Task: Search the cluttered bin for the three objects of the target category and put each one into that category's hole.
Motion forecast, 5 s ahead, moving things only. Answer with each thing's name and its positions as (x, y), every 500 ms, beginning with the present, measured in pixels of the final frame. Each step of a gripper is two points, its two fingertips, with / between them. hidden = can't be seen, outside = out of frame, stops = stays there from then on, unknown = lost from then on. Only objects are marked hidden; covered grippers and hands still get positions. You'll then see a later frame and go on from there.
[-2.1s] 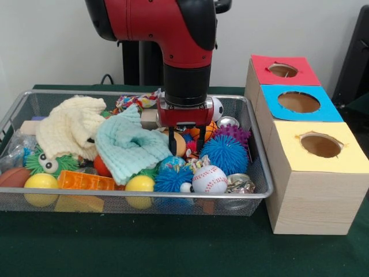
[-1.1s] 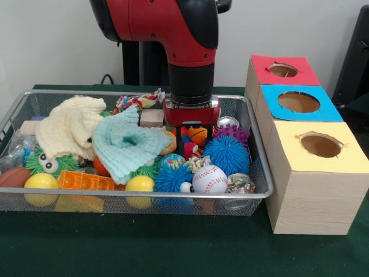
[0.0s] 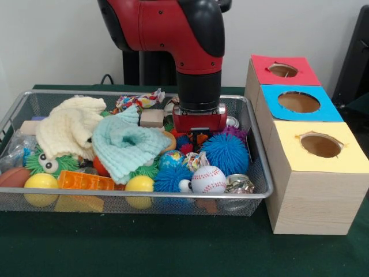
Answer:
orange striped plush tiger: (200, 139) (200, 138) (202, 124) (198, 103) (197, 92) (213, 78) (246, 60) (269, 44) (273, 36) (263, 55) (265, 54)
gripper: (203, 160)/(199, 160) (203, 160)/(199, 160) (204, 131)/(201, 131) (199, 96)/(196, 95) (195, 87)/(191, 87) (208, 75)/(204, 75) (247, 54)/(243, 53) (271, 37)/(267, 37) (273, 31)/(270, 30) (261, 52)/(258, 52) (265, 54)/(262, 53)

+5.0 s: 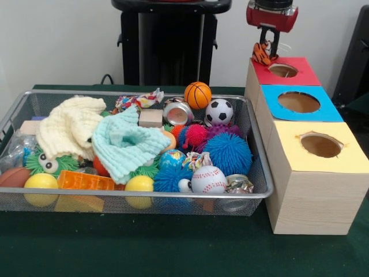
orange striped plush tiger: (265, 54) (270, 54) (276, 58) (282, 65) (286, 66) (283, 65) (282, 65) (282, 65) (283, 65) (282, 65) (280, 66)
gripper: (265, 54)/(262, 53) (274, 53)/(271, 53) (277, 55)/(274, 54) (285, 60)/(282, 60) (289, 64)/(286, 64) (289, 68)/(270, 64) (282, 69)/(264, 65) (284, 61)/(265, 56) (292, 50)/(273, 46) (279, 61)/(261, 57) (270, 72)/(252, 68)

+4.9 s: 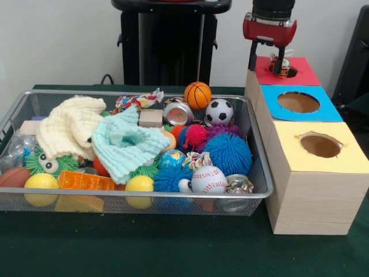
gripper: (270, 72)/(252, 68) (270, 72)/(252, 68) (273, 67)/(255, 63) (285, 45)/(267, 42) (278, 43)/(261, 39) (275, 57)/(257, 53) (275, 71)/(257, 67) (276, 70)/(258, 66) (275, 61)/(257, 56) (277, 56)/(259, 52) (278, 59)/(261, 55)

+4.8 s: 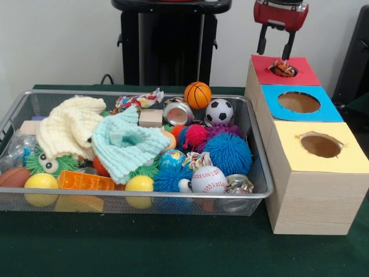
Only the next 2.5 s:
gripper: (278, 57)/(260, 53) (274, 66)/(257, 62) (275, 66)/(258, 62) (274, 60)/(257, 56) (278, 44)/(260, 39) (278, 49)/(259, 45)

